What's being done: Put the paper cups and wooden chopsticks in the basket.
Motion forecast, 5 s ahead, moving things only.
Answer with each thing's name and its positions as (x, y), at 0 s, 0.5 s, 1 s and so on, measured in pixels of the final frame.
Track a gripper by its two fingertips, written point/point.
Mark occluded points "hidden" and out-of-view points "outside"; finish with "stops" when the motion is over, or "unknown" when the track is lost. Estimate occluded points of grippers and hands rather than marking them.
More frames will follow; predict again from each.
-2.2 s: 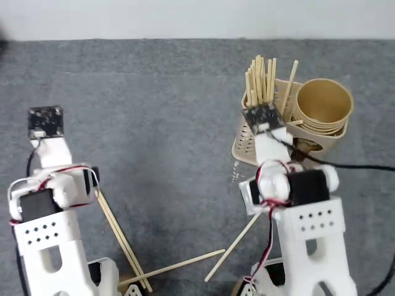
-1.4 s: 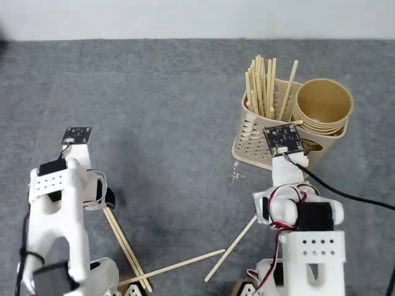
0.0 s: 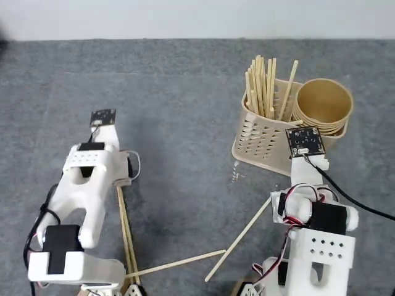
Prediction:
wooden chopstick: (127, 226) (126, 199) (129, 126) hidden (255, 47) (254, 92) (253, 111) stops
wooden chopstick: (123, 231) (109, 231) (109, 231) hidden (109, 231) hidden (109, 231) (109, 231) (109, 231) (109, 231) (127, 204)
left gripper: (114, 179)/(119, 179) (123, 150)/(129, 150) (122, 80)/(128, 80) (189, 6)/(195, 6) (238, 5)/(247, 6) (205, 31)/(227, 34) (136, 87)/(159, 94) (101, 151)/(119, 157) (104, 176)/(118, 180) (108, 182)/(117, 184) (127, 161)/(133, 162)
right gripper: (296, 195)/(302, 195) (296, 195)/(302, 195) (296, 197)/(302, 197) (292, 202)/(298, 202) stops

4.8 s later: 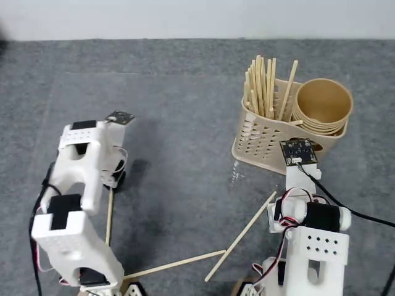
wooden chopstick: (109, 231) (154, 164) (199, 97) (244, 30) (256, 65) (254, 105) stops
wooden chopstick: (241, 236) (241, 236) (241, 236) (241, 236) (241, 236) (241, 236) (241, 236) (241, 236) (241, 236) (236, 232) (231, 229)
left gripper: (110, 186)/(116, 187) (152, 124)/(159, 125) (195, 62)/(202, 62) (238, 0)/(245, 0) (256, 28)/(265, 30) (238, 35)/(267, 42) (151, 28)/(163, 30) (95, 36)/(105, 36) (38, 44)/(46, 43) (44, 84)/(52, 82) (50, 123)/(57, 121)
right gripper: (292, 202)/(298, 202) (291, 203)/(297, 203) (290, 204)/(296, 204) (289, 205)/(295, 205) (289, 205)/(295, 205) (289, 205)/(295, 205) (272, 206)/(283, 205) (260, 208)/(275, 205) (248, 211)/(268, 206) (239, 206)/(254, 202) (230, 201)/(241, 199)

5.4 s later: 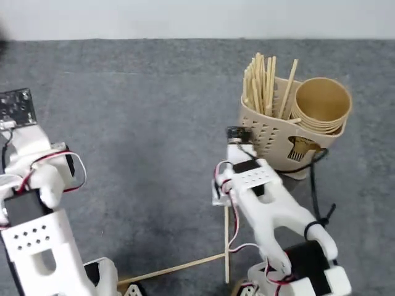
wooden chopstick: (226, 226) (208, 217) (215, 172) (239, 111) (284, 53) (292, 49) (289, 73) (289, 100) stops
left gripper: (54, 154)/(61, 152) (62, 165)/(68, 164) (66, 170)/(73, 168) (71, 172)/(78, 171) (78, 173)/(85, 172) (79, 173)/(86, 172) (92, 177)/(99, 177) (128, 194)/(137, 199) (159, 228)/(166, 241) (180, 247)/(185, 264) (197, 251)/(201, 265)
right gripper: (223, 197)/(230, 196) (200, 186)/(206, 184) (208, 151)/(214, 149) (236, 95)/(243, 94) (290, 16)/(298, 16) (297, 22)/(308, 22) (287, 67)/(300, 67) (290, 114)/(296, 113) (310, 139)/(316, 139) (322, 141)/(328, 141) (322, 141)/(328, 141)

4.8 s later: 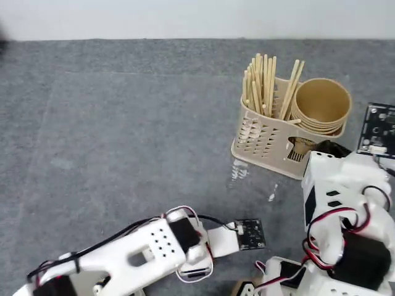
wooden chopstick: hidden hidden (173, 255) hidden hidden (164, 41) (198, 65) (232, 89) (253, 104) (254, 107) (254, 109)
left gripper: (193, 250)/(197, 268) (204, 252)/(206, 261) (208, 245)/(210, 250) (181, 160)/(185, 165) (157, 67)/(165, 70) (159, 6)/(171, 9) (188, 13)/(205, 19) (217, 20)/(238, 29) (218, 44)/(239, 53) (175, 92)/(189, 97) (132, 140)/(139, 142)
right gripper: (322, 141)/(328, 141) (322, 141)/(328, 141) (331, 144)/(337, 146) (323, 160)/(328, 161) (305, 178)/(311, 178) (285, 191)/(290, 190) (280, 192)/(286, 191) (276, 193)/(281, 193) (273, 195)/(278, 195) (270, 198)/(276, 197) (268, 201)/(274, 200)

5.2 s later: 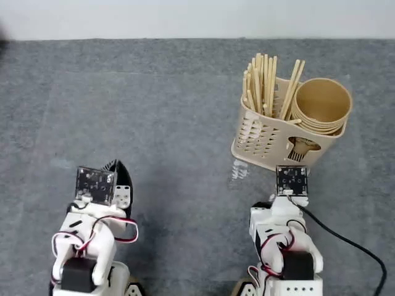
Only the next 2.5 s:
left gripper: (115, 160)/(119, 160) (118, 176)/(123, 177) (115, 196)/(120, 197) (87, 204)/(94, 203) (81, 206)/(88, 205) (81, 206)/(88, 205)
right gripper: (267, 202)/(273, 201) (265, 209)/(271, 208) (265, 212)/(271, 211) stops

